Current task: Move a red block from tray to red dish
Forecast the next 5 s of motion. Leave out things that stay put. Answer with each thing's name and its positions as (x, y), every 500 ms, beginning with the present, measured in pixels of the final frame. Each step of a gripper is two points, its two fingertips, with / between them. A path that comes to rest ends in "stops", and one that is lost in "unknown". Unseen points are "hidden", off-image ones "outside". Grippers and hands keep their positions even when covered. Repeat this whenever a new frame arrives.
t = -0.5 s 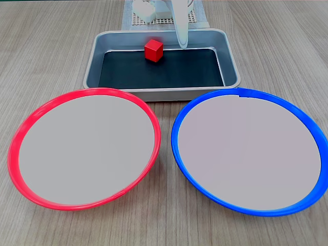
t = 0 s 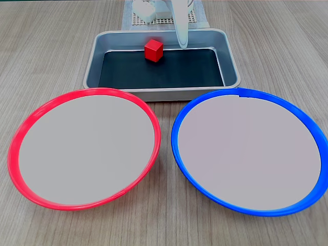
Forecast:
red cube block: (154, 51) (154, 51) (154, 51) (154, 51) (154, 51) (152, 51) (143, 52) (145, 28) (61, 69) (73, 110) (85, 151)
white robot gripper: (182, 48)/(184, 49) (179, 45)/(181, 46) (175, 42)/(177, 43) outside (128, 27)/(153, 27) (135, 47)/(166, 47) (136, 53)/(153, 54) (138, 30)/(159, 34) (60, 73)/(75, 79) outside outside

